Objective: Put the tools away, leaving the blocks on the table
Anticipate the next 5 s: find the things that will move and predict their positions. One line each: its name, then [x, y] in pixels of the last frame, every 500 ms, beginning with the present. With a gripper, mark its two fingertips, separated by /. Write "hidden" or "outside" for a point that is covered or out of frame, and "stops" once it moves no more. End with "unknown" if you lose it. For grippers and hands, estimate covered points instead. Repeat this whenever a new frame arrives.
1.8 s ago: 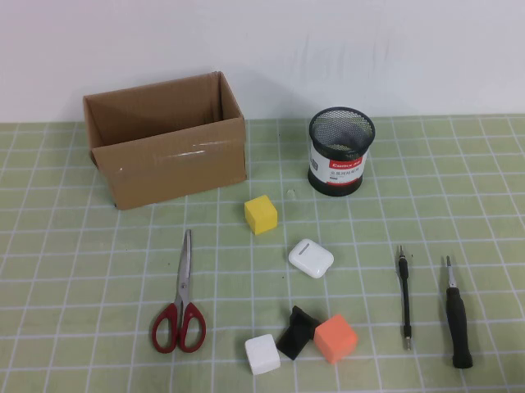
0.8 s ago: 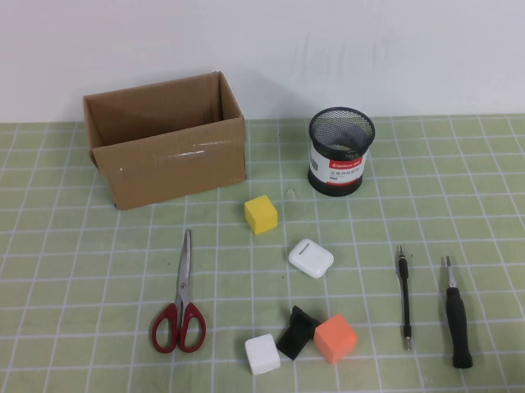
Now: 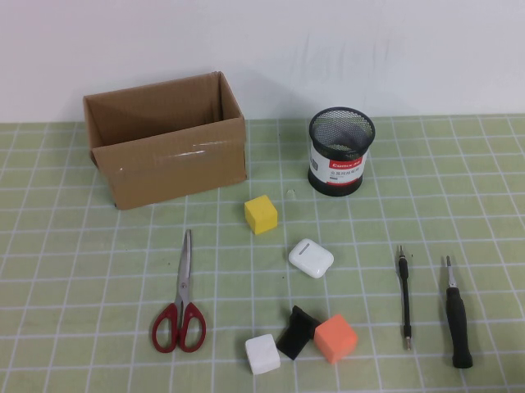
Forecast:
robot's left gripper: outside outside outside outside [62, 344]/[100, 343] [158, 319]/[192, 321] [190, 323]/[222, 322] [215, 321]/[217, 321] [203, 312]/[203, 312] [196, 294]/[203, 294] [198, 311]/[225, 311]

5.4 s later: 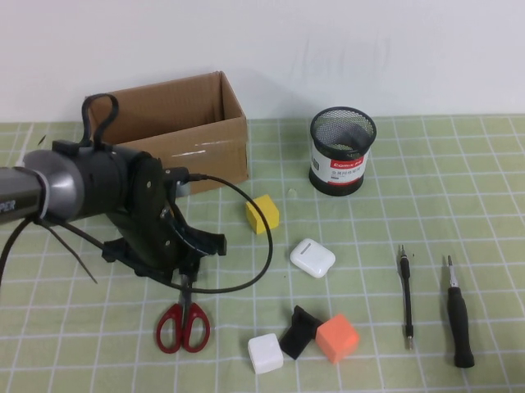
red-handled scissors: [185, 300] [176, 282] [176, 191] [180, 106] [177, 124] [191, 128] stops
robot's left gripper: [201, 321]/[220, 322] [203, 316]/[209, 317] [227, 229]/[233, 230] [190, 58]/[196, 60] [197, 84]/[215, 91] [146, 107]/[150, 108] [49, 207]/[49, 207] [12, 351]/[12, 351] [13, 371]/[13, 371] outside outside

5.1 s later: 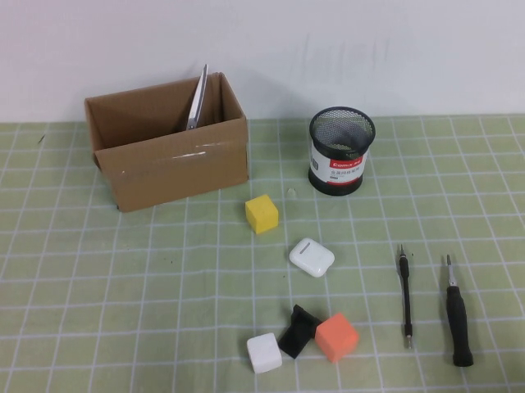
black-handled screwdriver: [457, 316] [457, 316] [457, 316] [457, 316] [457, 316] [457, 316] [457, 316] [456, 306] [449, 263] [402, 71] [343, 94]
robot's right gripper: outside outside outside outside outside outside [508, 327]/outside [467, 336]/[497, 333] [468, 286]/[482, 285] [402, 74]/[415, 73] [341, 116]/[354, 111]

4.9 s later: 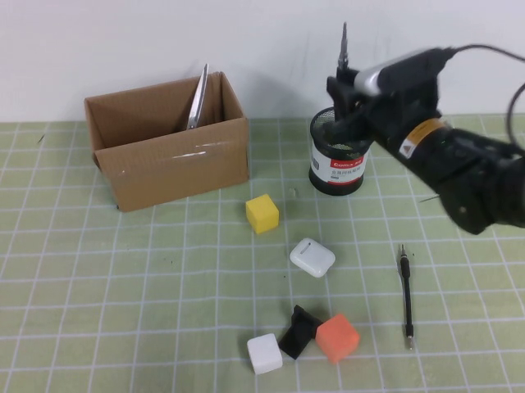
black-handled screwdriver: [342, 88] [350, 128] stops
thin black screwdriver extension shaft: [406, 296] [406, 296] [406, 296] [406, 296] [413, 296] [399, 196] [365, 153] [328, 131] stops
robot's right gripper: [344, 110]/[355, 106] [347, 108]/[370, 102] [449, 213]/[478, 209] [423, 289]/[449, 288] [421, 289]/[424, 289] [413, 190]/[415, 189] [363, 50]/[365, 49] [353, 64]/[367, 58] [449, 50]/[468, 42] outside outside

